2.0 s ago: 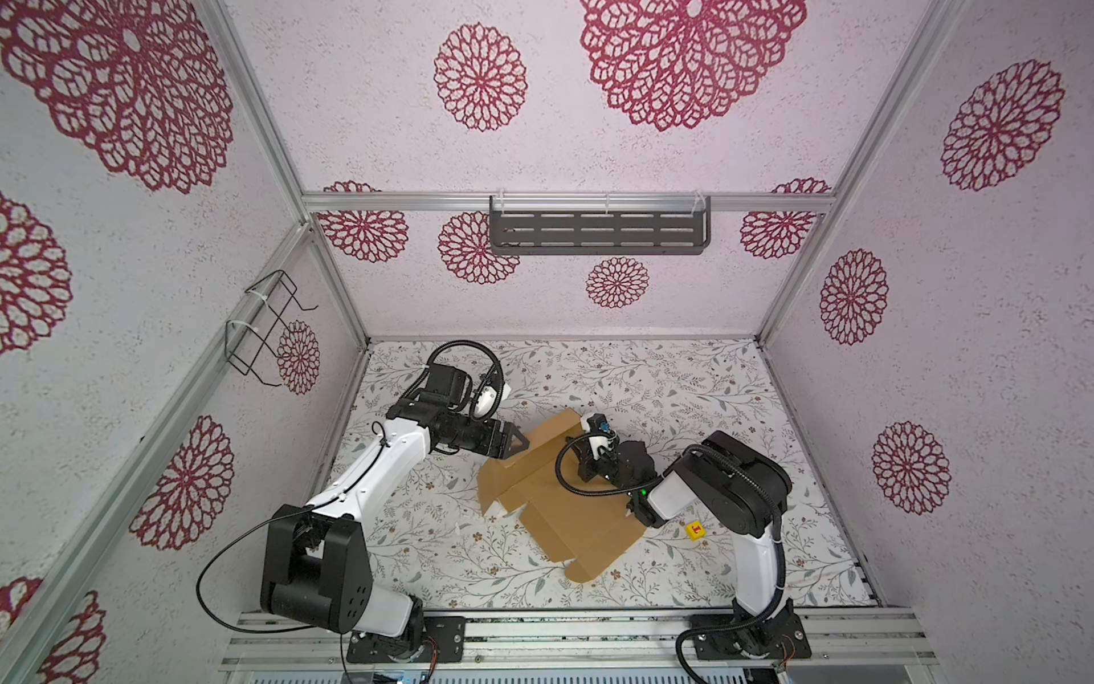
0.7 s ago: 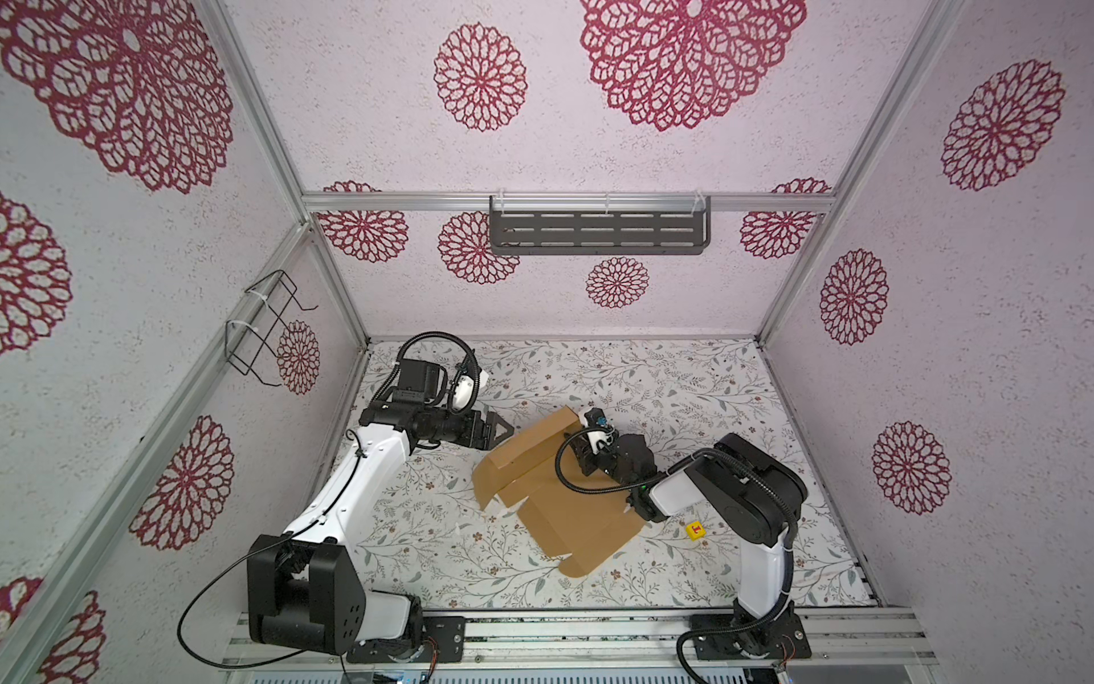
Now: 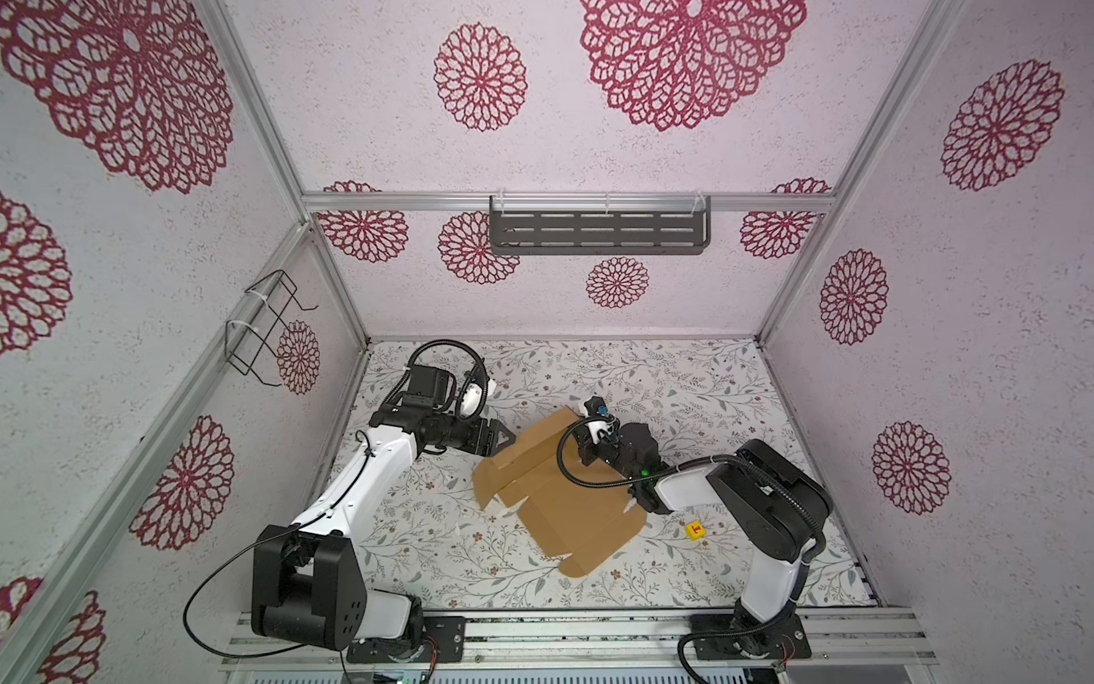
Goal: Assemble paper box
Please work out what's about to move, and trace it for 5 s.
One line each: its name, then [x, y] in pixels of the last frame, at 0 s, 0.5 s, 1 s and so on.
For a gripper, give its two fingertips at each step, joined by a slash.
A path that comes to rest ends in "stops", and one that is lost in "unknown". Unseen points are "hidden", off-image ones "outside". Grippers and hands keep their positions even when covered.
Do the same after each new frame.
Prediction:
brown cardboard box: [557, 491] [566, 489] [566, 489] [566, 489] [566, 489] [566, 489] [552, 477] [541, 465] [537, 459] stops
robot's left gripper: [490, 433]/[513, 439] [495, 443]/[516, 450] [494, 442]/[516, 450] [492, 407]/[520, 420] [521, 419]/[553, 440] [523, 424]/[554, 443] [506, 417]/[537, 428] [496, 422]/[526, 427] [489, 421]/[515, 420] stops
robot's right gripper: [567, 421]/[572, 417] [569, 416]/[571, 415] [565, 419]/[576, 411] [582, 448]/[602, 434] [608, 459]/[632, 455] [624, 476]/[649, 480] [625, 482]/[649, 489] [622, 485]/[643, 496] [612, 483]/[629, 496] [606, 484]/[622, 497] [599, 479]/[606, 487]

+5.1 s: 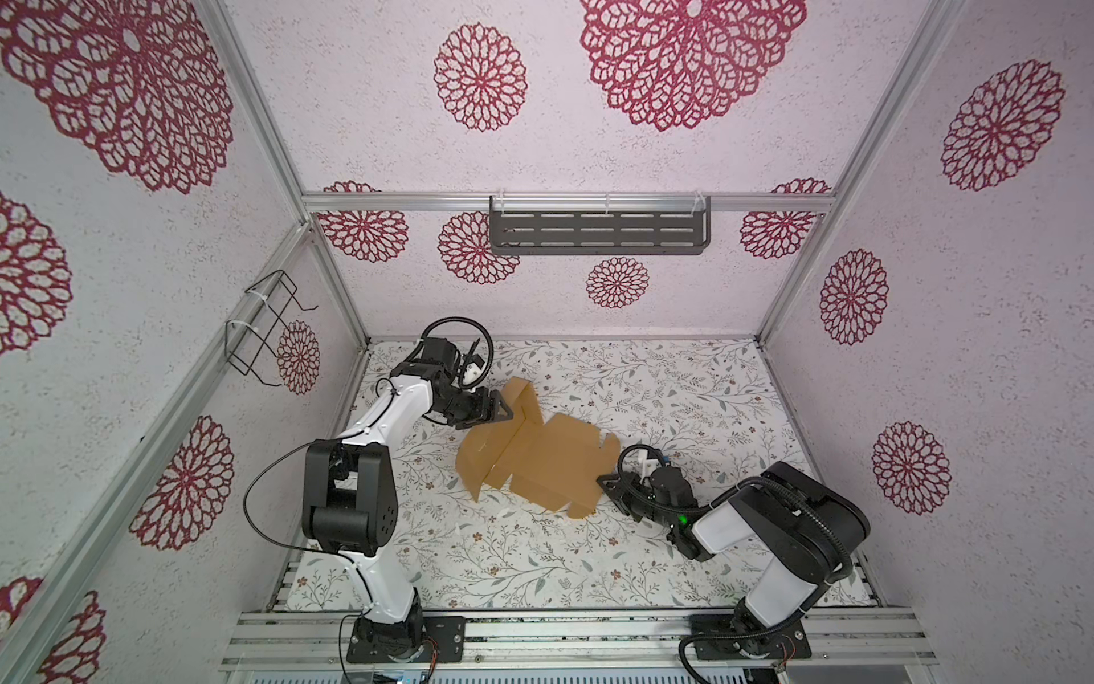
brown cardboard box: [537, 453] [537, 450] [541, 426] [578, 420] [599, 438] [603, 450] [602, 443] [602, 438] [602, 438] [600, 437] [581, 445]
robot's left gripper: [488, 421]/[510, 416] [482, 424]/[513, 416] [433, 390]/[471, 387] [442, 358]/[477, 364] [464, 381]/[492, 388] [488, 385]/[514, 404] [515, 372]/[538, 397] [534, 370]/[553, 397] [558, 371]/[569, 398] [564, 383]/[567, 393] [537, 399]/[537, 400]
robot's right gripper: [599, 479]/[603, 485] [598, 475]/[599, 475] [608, 423]/[609, 424] [622, 387]/[623, 386] [609, 390]/[610, 389] [595, 401]/[595, 389] [616, 406]/[622, 377] [655, 440]/[696, 413] [647, 453]/[687, 435] [650, 457]/[688, 447] [653, 452]/[687, 449]

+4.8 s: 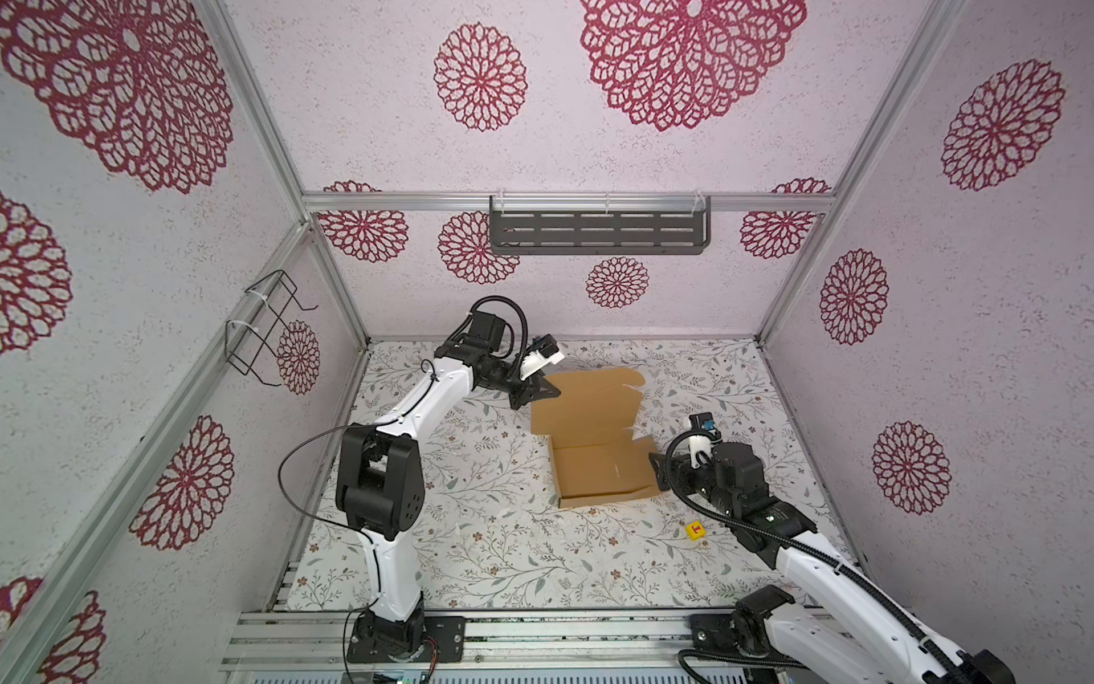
brown cardboard box: [597, 436] [567, 453] [566, 448] [563, 442] [559, 435] stops
robot's left gripper: [557, 391]/[557, 392] [523, 409]/[523, 411] [519, 408]/[519, 409] [517, 405]/[518, 406] [513, 398]/[514, 399] stops
robot's right gripper: [651, 456]/[688, 449] [642, 438]/[659, 440] [613, 422]/[615, 423] [601, 423]/[602, 424] [590, 424]/[591, 425] [600, 408]/[601, 410] [585, 414]/[586, 415] [584, 422]/[585, 423] [587, 428]/[588, 429] [587, 432]/[588, 433] [579, 433]/[580, 434]

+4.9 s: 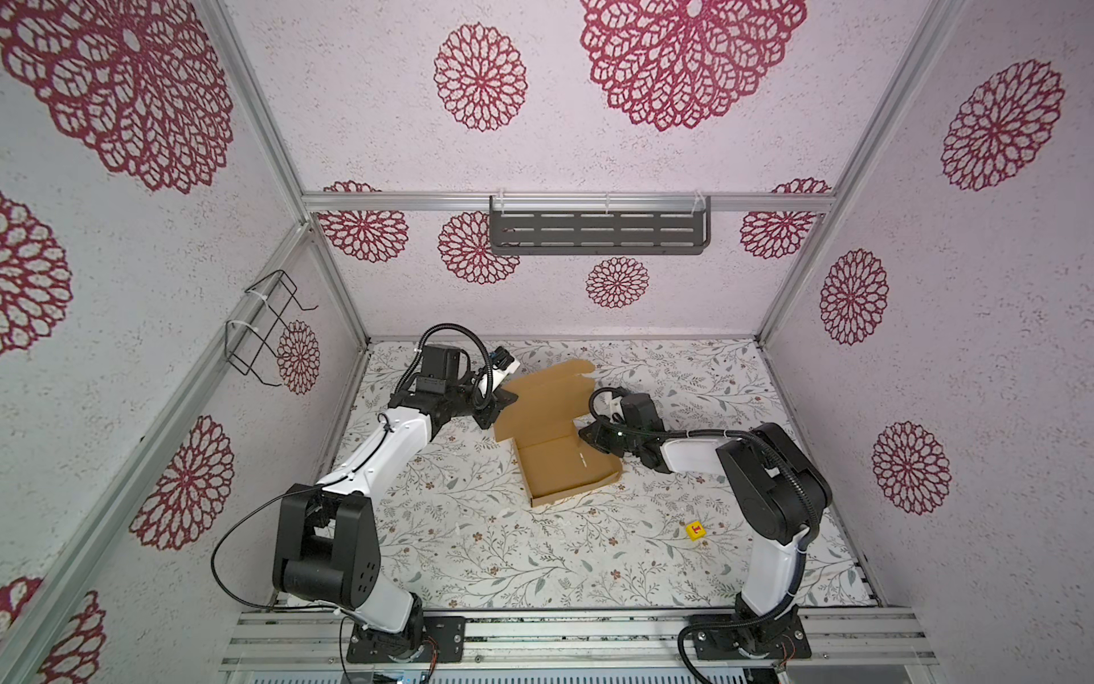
robot's right gripper: [579, 433]/[580, 434] [577, 436]/[578, 437] [574, 438]/[576, 438] [568, 431]/[570, 431] [617, 430]/[621, 431] [621, 463]/[623, 464] [589, 458]/[593, 458] [575, 472]/[580, 472] [574, 479]/[578, 477] [576, 483]/[580, 481] [586, 463]/[591, 461]

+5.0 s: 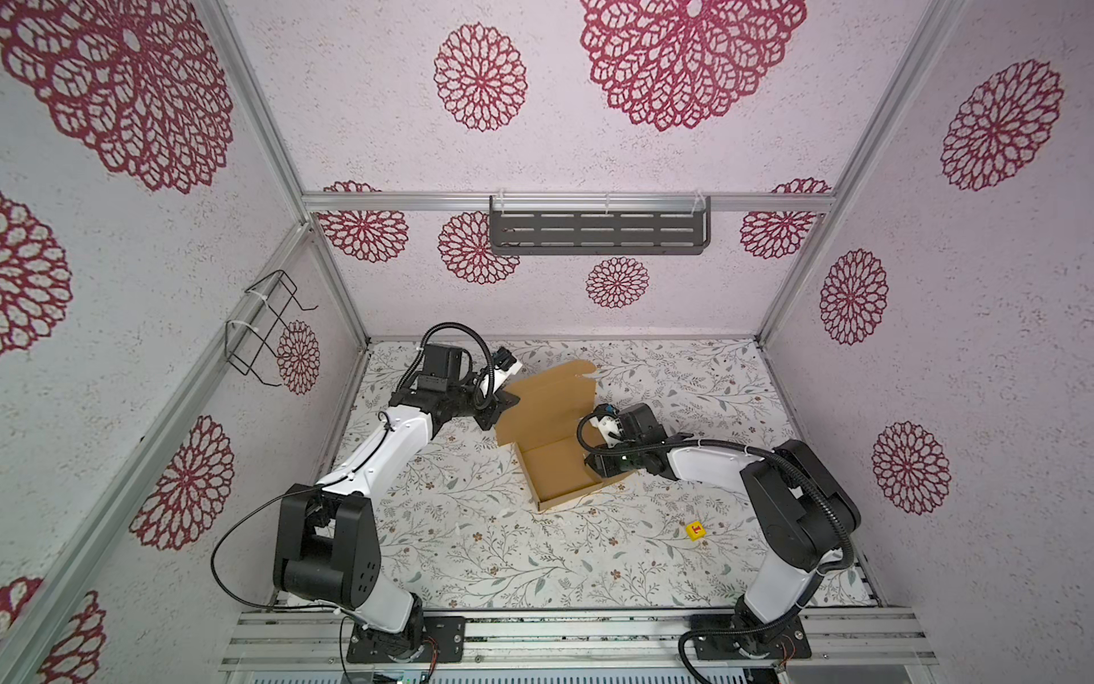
robot's right gripper: [586, 463]/[591, 461] [594, 443]/[602, 442] [593, 407]/[601, 408] [590, 417]/[592, 417] [587, 429]/[589, 431] [573, 425]/[575, 427] [570, 423]/[572, 424] [569, 423]/[572, 425] [561, 420]/[564, 422] [562, 425]/[566, 428] [604, 399]/[613, 404]

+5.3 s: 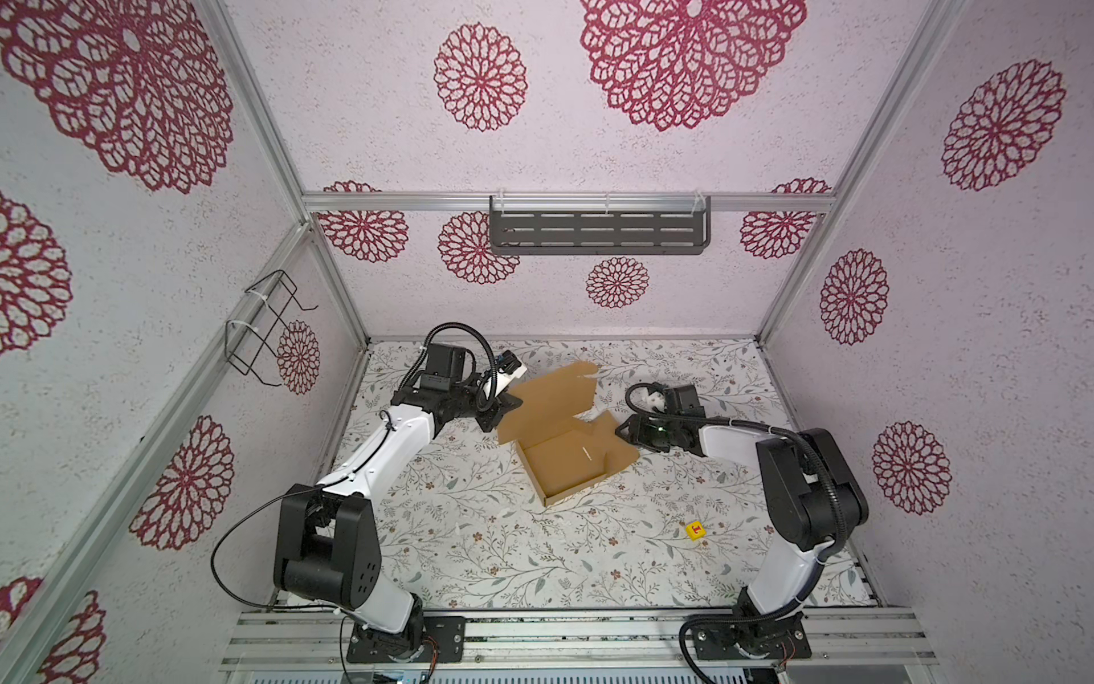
robot's left gripper: [519, 400]/[520, 403] [519, 401]/[521, 403] [520, 391]/[522, 393] [517, 384]/[519, 385] [516, 380]/[517, 381] [531, 392]/[533, 394] stops
robot's right gripper: [616, 432]/[629, 436] [617, 442]/[620, 444] [606, 431]/[609, 431] [604, 430]/[608, 430] [608, 434]/[612, 434] [599, 430]/[602, 429] [637, 437]/[653, 440] [634, 460]/[638, 461] [624, 453]/[625, 453] [619, 453]/[620, 452] [603, 450]/[604, 450]

